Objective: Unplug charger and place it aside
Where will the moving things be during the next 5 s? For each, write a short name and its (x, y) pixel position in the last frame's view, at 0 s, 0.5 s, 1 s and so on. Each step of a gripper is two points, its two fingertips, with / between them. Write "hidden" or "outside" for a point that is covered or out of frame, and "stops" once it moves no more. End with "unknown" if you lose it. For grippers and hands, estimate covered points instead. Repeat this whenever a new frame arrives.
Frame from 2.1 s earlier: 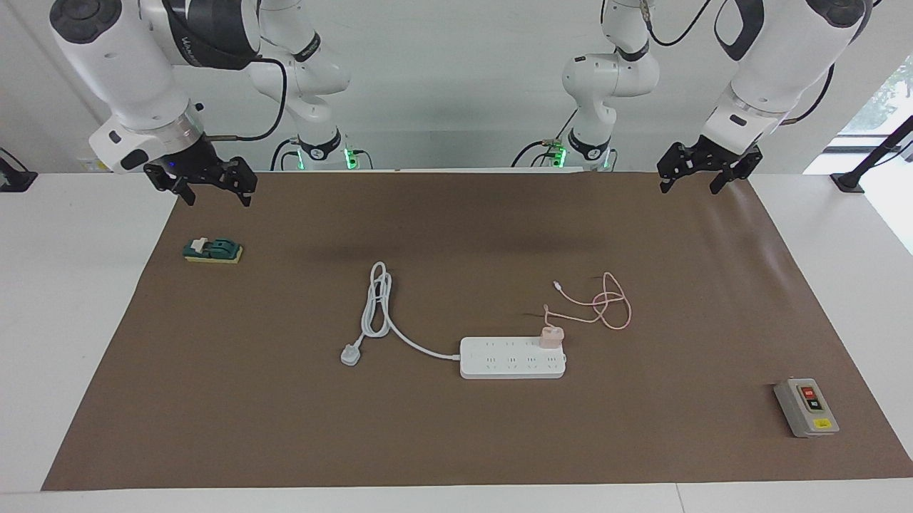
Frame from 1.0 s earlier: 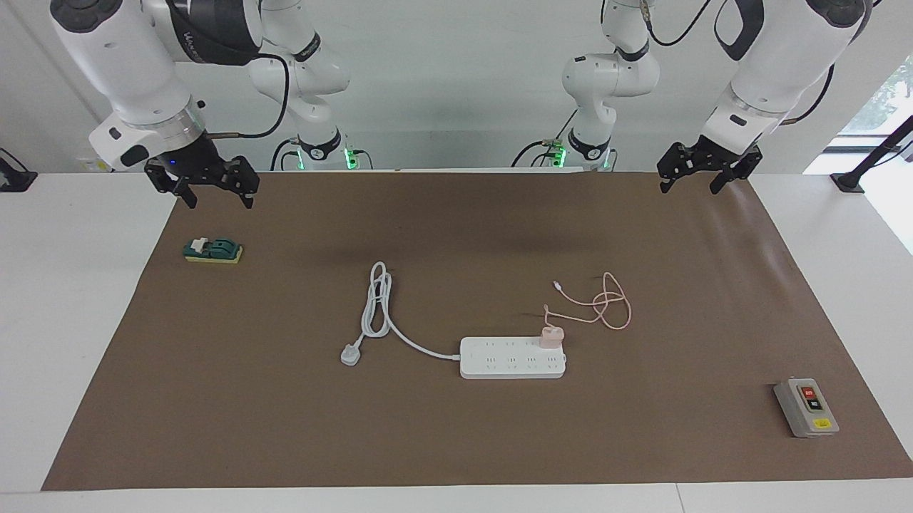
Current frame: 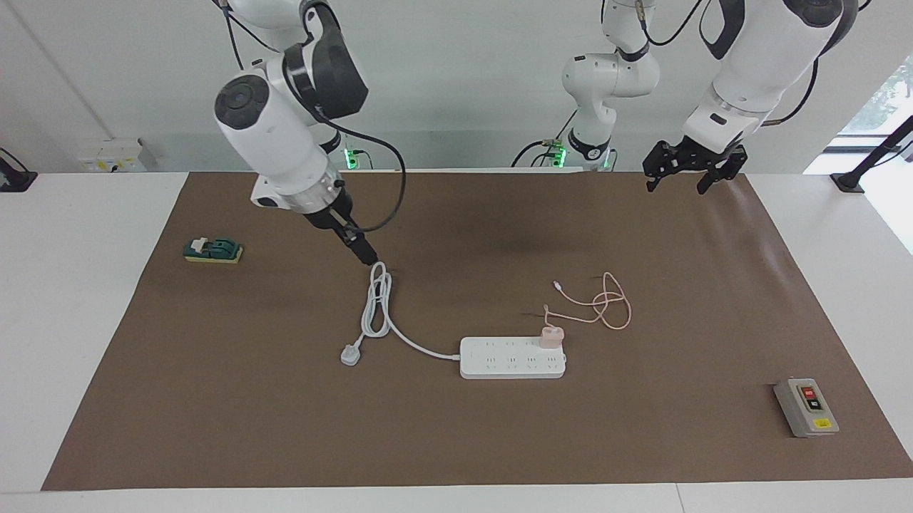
robot's left gripper: (653, 188)/(700, 189) (651, 193)/(692, 185) (652, 214)/(670, 186) (619, 285)/(620, 246) (586, 331)/(582, 291) (582, 341)/(576, 301) (565, 347)/(562, 308) (561, 351)/(557, 313) (550, 350)/(549, 314) (548, 345)/(548, 332) (548, 345)/(548, 332)
robot's right gripper: (351, 231)/(373, 261) (406, 269)/(411, 308) (440, 298)/(441, 337) (453, 320)/(455, 360) (467, 336)/(471, 375) (478, 336)/(484, 375) stops

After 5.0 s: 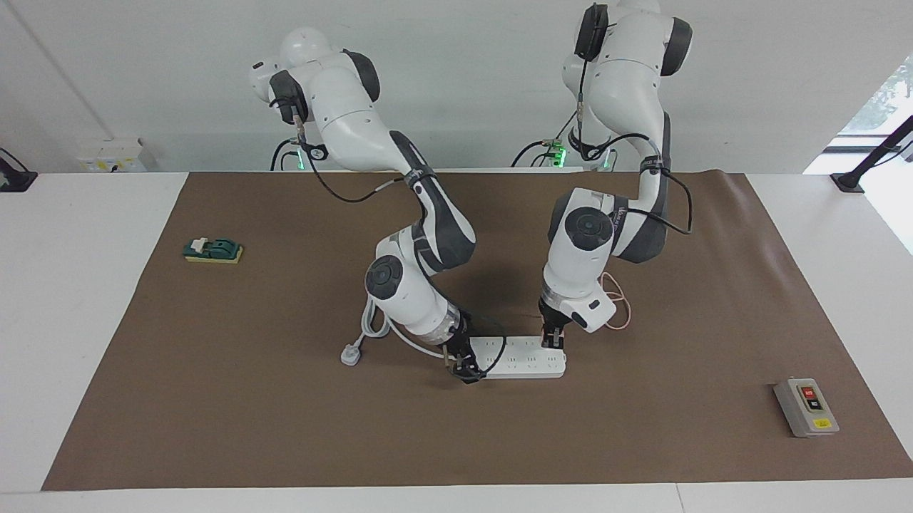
pink charger with cable: (552, 336) (552, 336) hidden (614, 300) (657, 280) (685, 263) (641, 253) (622, 244) (634, 246) stops
robot's left gripper: (548, 345)/(548, 332) (548, 344)/(548, 332) (565, 323)/(565, 309) (606, 305)/(610, 293) (649, 279)/(660, 271) (684, 254)/(698, 252) (629, 245)/(641, 246) (614, 239)/(626, 241) (628, 242)/(645, 243) (646, 238)/(681, 240) (676, 234)/(713, 234)
robot's right gripper: (477, 340)/(482, 375) (477, 340)/(482, 375) (477, 340)/(482, 375) (477, 340)/(481, 377) (464, 334)/(468, 373) (420, 303)/(424, 343) (369, 278)/(393, 307) (277, 248)/(325, 260) (247, 212)/(299, 216) (239, 212)/(289, 216) (230, 215)/(280, 218)

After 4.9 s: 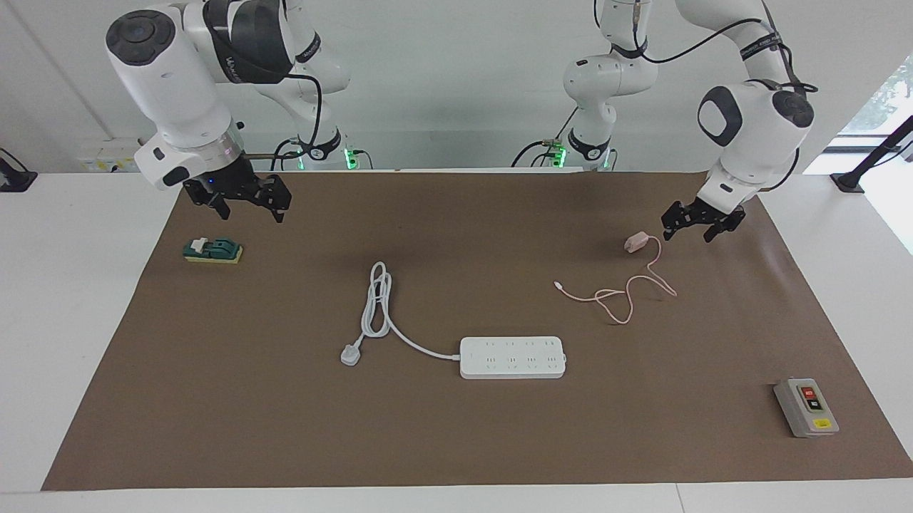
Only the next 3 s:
robot's left gripper: (668, 237)/(705, 239) (700, 201)/(739, 198) (705, 187)/(746, 182) (724, 190)/(769, 184) (707, 196)/(752, 193) (697, 195)/(743, 194) (696, 193)/(742, 193)
robot's right gripper: (229, 215)/(279, 218) (230, 210)/(280, 214) (221, 210)/(269, 216) (193, 221)/(245, 219) (191, 223)/(243, 222) (188, 216)/(240, 215) (188, 216)/(240, 215)

